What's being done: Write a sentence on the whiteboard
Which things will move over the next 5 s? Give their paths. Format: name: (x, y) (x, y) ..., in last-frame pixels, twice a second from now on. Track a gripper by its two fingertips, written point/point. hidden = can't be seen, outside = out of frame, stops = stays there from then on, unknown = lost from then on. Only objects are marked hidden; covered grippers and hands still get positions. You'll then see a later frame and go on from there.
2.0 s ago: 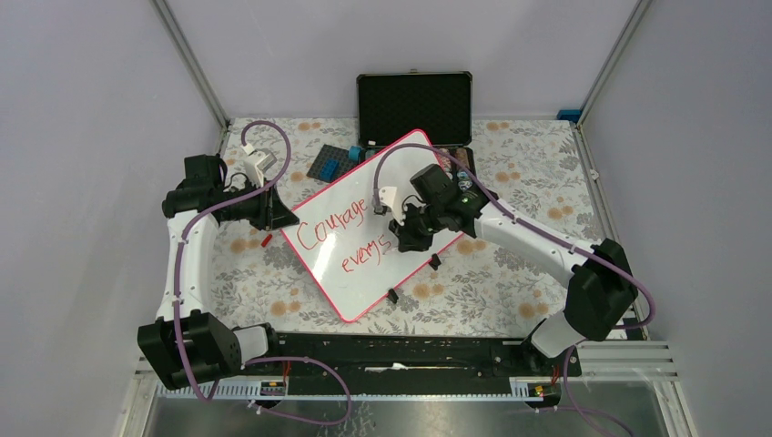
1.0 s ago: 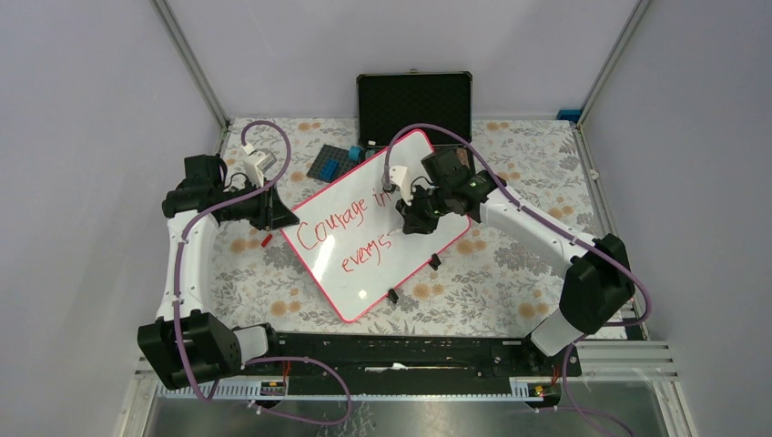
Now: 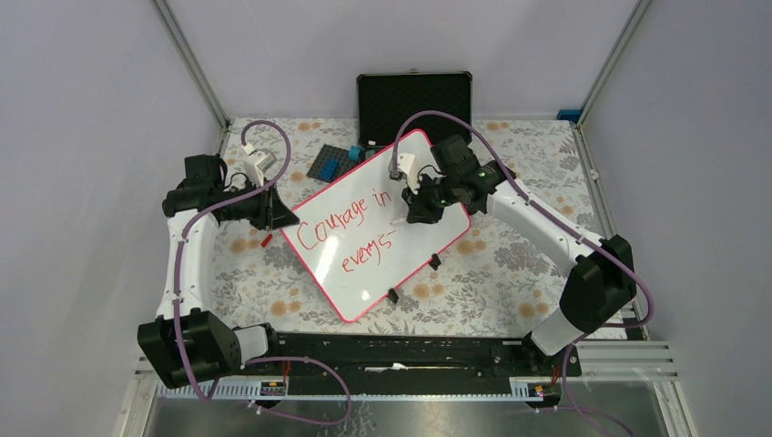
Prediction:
white marker with red tip: (409, 218) (411, 226) (414, 235) (415, 235) (417, 228) (422, 224) (422, 221) (417, 226) (420, 224) stops
robot's right gripper: (409, 219)/(409, 217) (407, 221)/(408, 219) (413, 235)/(413, 234) (415, 236)/(416, 235) (415, 228)/(415, 227) (423, 224)/(424, 222) (422, 221)/(423, 220) (417, 226)/(418, 225) (420, 225)/(421, 224) (422, 217)/(423, 216) (419, 217)/(420, 215)

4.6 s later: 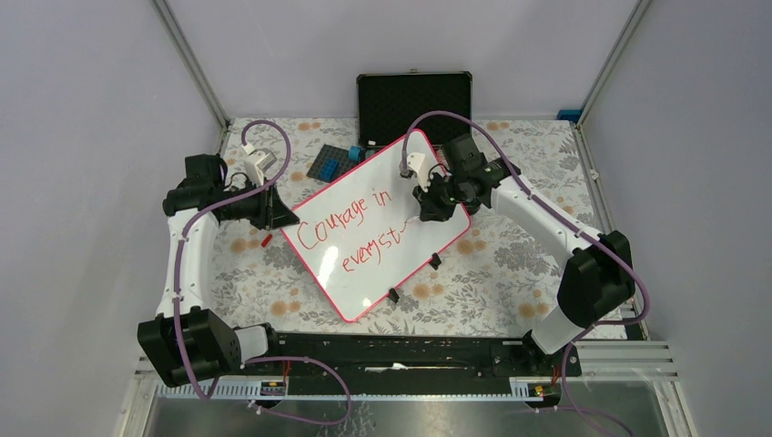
robot's right gripper: (422, 217)/(423, 215) (418, 218)/(418, 217) (418, 230)/(419, 229) (425, 227)/(426, 226) (426, 217)/(426, 216) (426, 214)/(426, 213) (426, 213)/(427, 211) (426, 212)/(427, 211) (433, 232)/(434, 230) (427, 231)/(427, 229) (428, 214)/(428, 213)

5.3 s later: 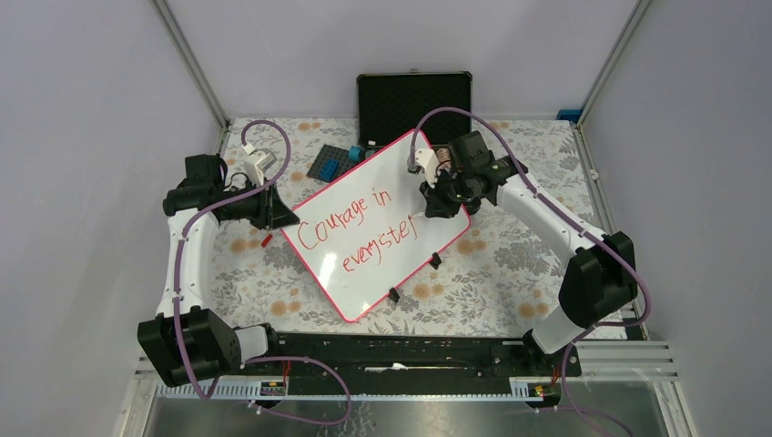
robot's left gripper: (296, 217)/(300, 219) (296, 217)/(300, 219) (296, 217)/(300, 219) (296, 217)/(300, 219) (296, 217)/(300, 219) (296, 217)/(300, 219) (296, 217)/(300, 219) (296, 217)/(300, 219) (296, 217)/(300, 219) (295, 217)/(300, 219) (274, 188)/(291, 196)

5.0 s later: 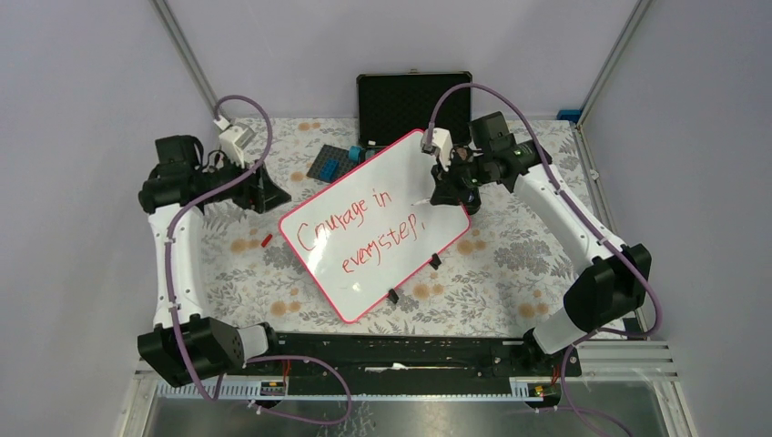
white marker with red tip: (431, 200) (426, 198) (428, 202) (429, 204) (429, 204) (427, 194) (429, 194) (431, 204) (430, 211) (424, 214) (422, 215)
red marker cap: (267, 240) (267, 240) (267, 240) (267, 240) (260, 233) hidden (348, 162) (393, 198) hidden hidden hidden
robot's left gripper: (273, 187)/(290, 196) (233, 215)/(254, 219) (245, 238)/(261, 241) (260, 240)/(271, 243) (264, 239)/(267, 240) (247, 161)/(250, 162) (356, 157)/(358, 160) (387, 212)/(388, 215) (387, 213)/(387, 216) (390, 219)/(391, 223) (392, 221)/(392, 224)
robot's right gripper: (432, 201)/(432, 199) (429, 198)/(429, 196) (430, 203)/(430, 201) (431, 205)/(431, 203) (432, 205)/(432, 204) (429, 197)/(429, 196) (433, 191)/(434, 190) (435, 207)/(435, 207) (434, 211)/(434, 211) (427, 215)/(427, 215) (426, 216)/(426, 216)

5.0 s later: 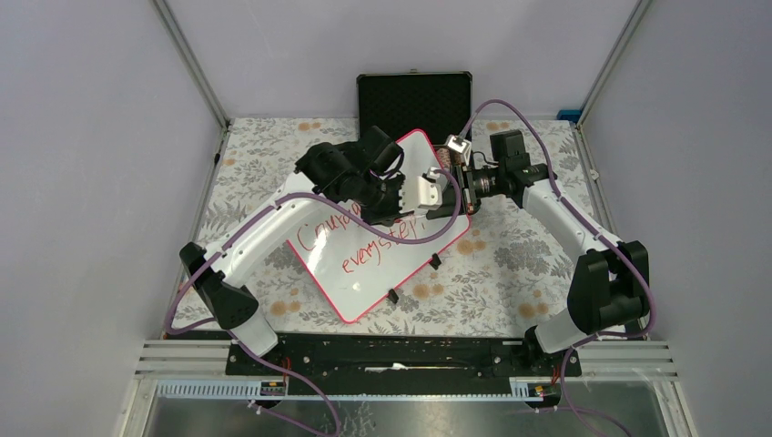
white marker with red tip: (422, 215) (419, 216) (410, 216) (402, 217) (407, 207) (410, 199) (410, 201) (409, 204) (406, 209) (402, 214) (399, 215)
red marker cap: hidden hidden hidden (380, 222) (385, 210) (387, 201) hidden hidden hidden hidden hidden
robot's left gripper: (392, 220)/(392, 224) (392, 223)/(393, 226) (398, 218)/(399, 221) (414, 198)/(417, 220) (372, 171)/(381, 196) (367, 193)/(372, 219) (379, 197)/(381, 210) (384, 206)/(384, 211) (383, 214)/(384, 219) (378, 218)/(379, 222) (375, 220)/(376, 224)
robot's right gripper: (426, 216)/(426, 216) (421, 219)/(421, 219) (415, 216)/(415, 216) (407, 217)/(407, 217) (414, 202)/(413, 202) (413, 199)/(413, 199) (414, 200)/(413, 200) (411, 202)/(411, 202) (410, 208)/(409, 208) (405, 212)/(405, 212) (401, 215)/(401, 215)

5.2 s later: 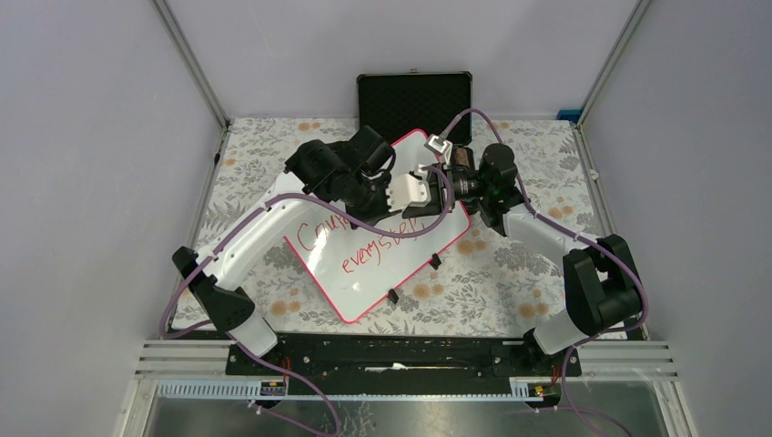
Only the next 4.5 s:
white marker with red tip: (398, 216) (405, 204) (399, 173) (345, 132) (269, 140) (274, 210) (279, 222) stops
red marker cap: hidden hidden hidden (327, 148) (262, 160) (269, 228) (274, 242) stops
robot's left gripper: (375, 221)/(376, 225) (381, 216)/(382, 220) (391, 204)/(392, 208) (316, 137)/(319, 139) (263, 192)/(266, 192) (270, 237)/(273, 236) (271, 249)/(277, 249) (265, 250)/(281, 249) (231, 171)/(264, 173) (208, 142)/(245, 141)
robot's right gripper: (401, 215)/(400, 215) (408, 209)/(408, 209) (437, 162)/(433, 159) (472, 139)/(470, 140) (467, 165)/(476, 166) (468, 179)/(481, 176) (469, 182)/(482, 179) (469, 186)/(483, 183) (488, 163)/(506, 156) (539, 140)/(562, 136)

